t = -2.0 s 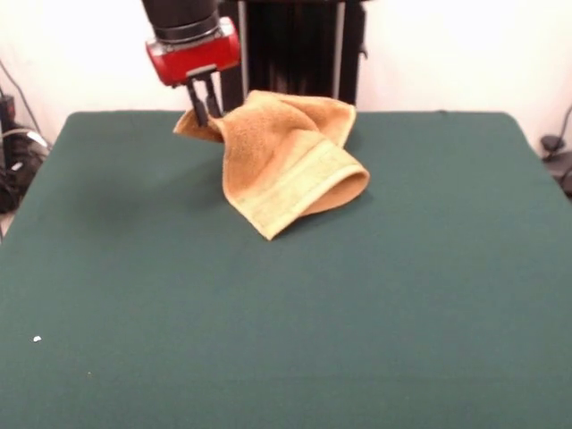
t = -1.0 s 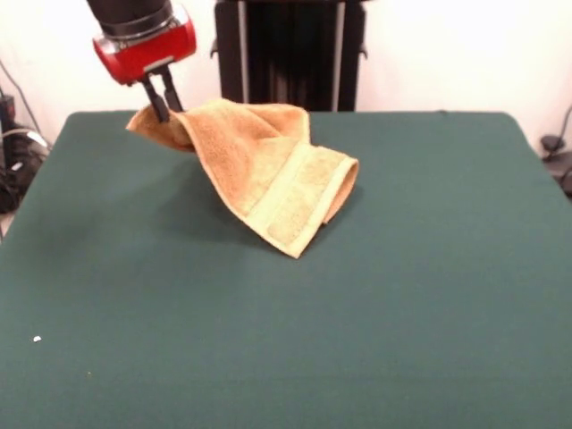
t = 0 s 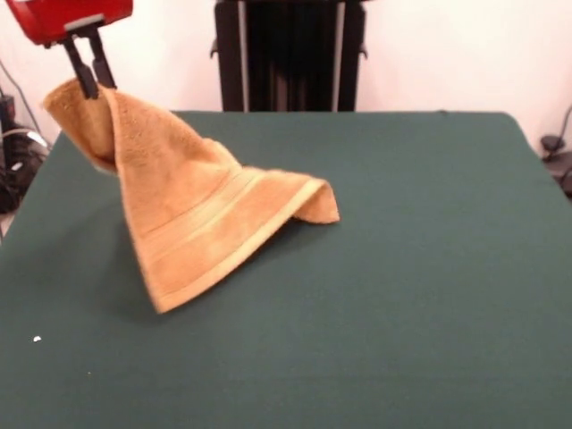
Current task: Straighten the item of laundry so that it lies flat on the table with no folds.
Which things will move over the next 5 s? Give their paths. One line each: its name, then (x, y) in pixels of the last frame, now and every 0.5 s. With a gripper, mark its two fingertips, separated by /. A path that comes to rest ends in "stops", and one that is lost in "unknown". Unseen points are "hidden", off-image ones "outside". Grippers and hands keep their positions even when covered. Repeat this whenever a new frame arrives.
orange towel: (181, 192) (168, 219) (166, 231) (167, 248) stops
gripper: (110, 92)/(110, 92) (106, 113)/(106, 113) (116, 140)/(113, 141) (142, 144)/(103, 164) (145, 142)/(107, 162) (150, 118)/(112, 134) (195, 111)/(160, 122) (239, 116)/(207, 125) (253, 124)/(222, 131) (255, 133)/(223, 138) (297, 136)/(267, 142)

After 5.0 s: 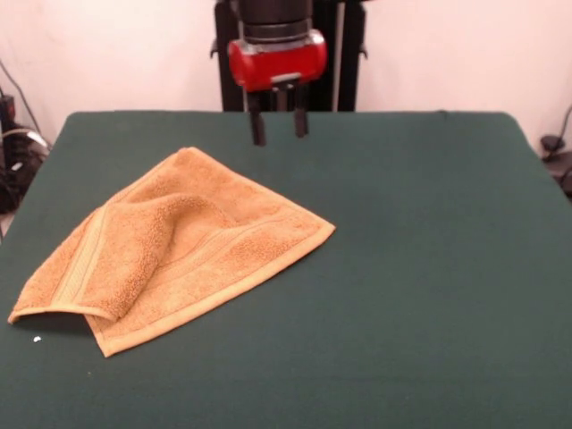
gripper: (295, 135)/(264, 142) (363, 151)/(333, 158) (377, 168)/(346, 175) (309, 182)/(274, 187) (247, 184)/(211, 188) (253, 197)/(218, 201) (297, 222)/(263, 228) (324, 239)/(291, 246) (330, 248)/(299, 256) (329, 249)/(298, 256) (309, 254)/(294, 257)

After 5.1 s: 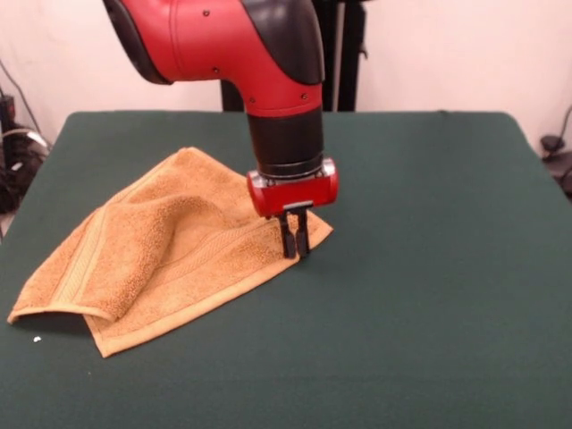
orange towel: (165, 248) (165, 248) (167, 248) (172, 247) (180, 246) (199, 244) (213, 242) stops
gripper: (299, 256)/(298, 256) (299, 256)/(299, 256) (300, 256)/(300, 256) (308, 253)/(308, 253) (317, 247)/(317, 247) (335, 228)/(335, 228) (378, 184)/(378, 184) (404, 134)/(404, 134) (390, 128)/(390, 128) (339, 133)/(339, 133) (299, 144)/(299, 144)

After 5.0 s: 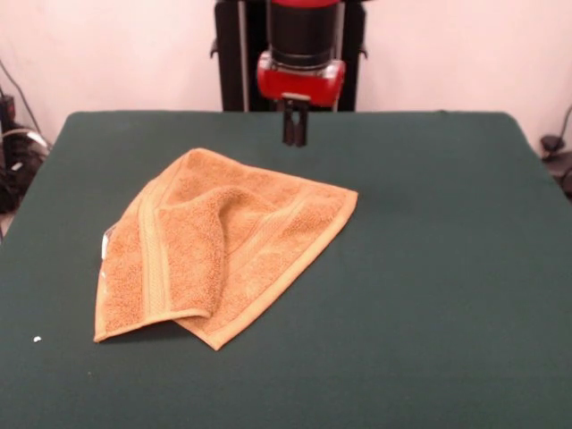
gripper: (294, 146)/(294, 146) (262, 159)/(262, 159) (275, 166)/(275, 166) (311, 169)/(311, 169) (334, 173)/(334, 173) (349, 172)/(349, 172) (352, 173)/(352, 173) (356, 192)/(350, 181) (350, 215)/(341, 197) (332, 210)/(323, 192) (290, 202)/(282, 183)

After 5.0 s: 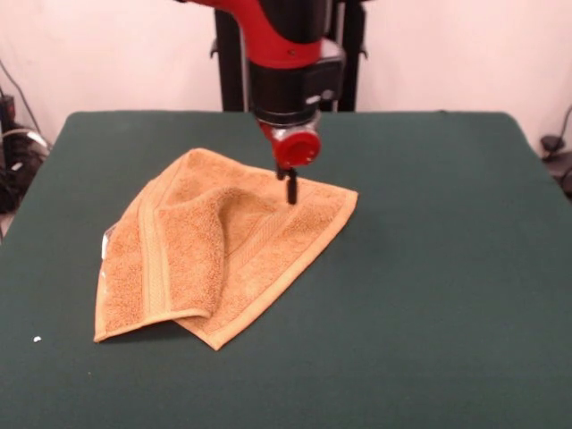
gripper: (287, 201)/(279, 183) (251, 208)/(245, 191) (251, 216)/(244, 199) (251, 216)/(244, 199) (254, 215)/(247, 198) (279, 207)/(269, 190) (298, 184)/(286, 167) (299, 195)/(288, 179) (301, 212)/(291, 196) (301, 212)/(291, 196) (295, 204)/(295, 204)

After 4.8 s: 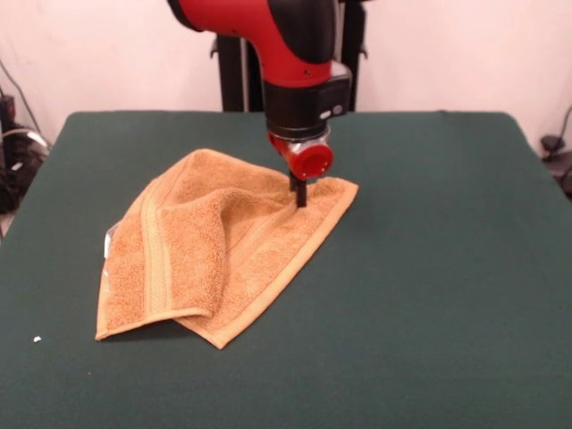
orange towel: (214, 241) (214, 241) (214, 241) (215, 241) (226, 240) (266, 239) (316, 236) (339, 234) (358, 232) (375, 228) (386, 226)
gripper: (297, 207)/(292, 200) (295, 204)/(295, 204) (295, 204)/(295, 204) (296, 204)/(296, 203) (298, 204)/(298, 203) (347, 217)/(346, 217) (405, 222)/(405, 222) (432, 224)/(432, 223) (449, 219)/(449, 219) (470, 209)/(470, 208) (482, 213)/(474, 198)

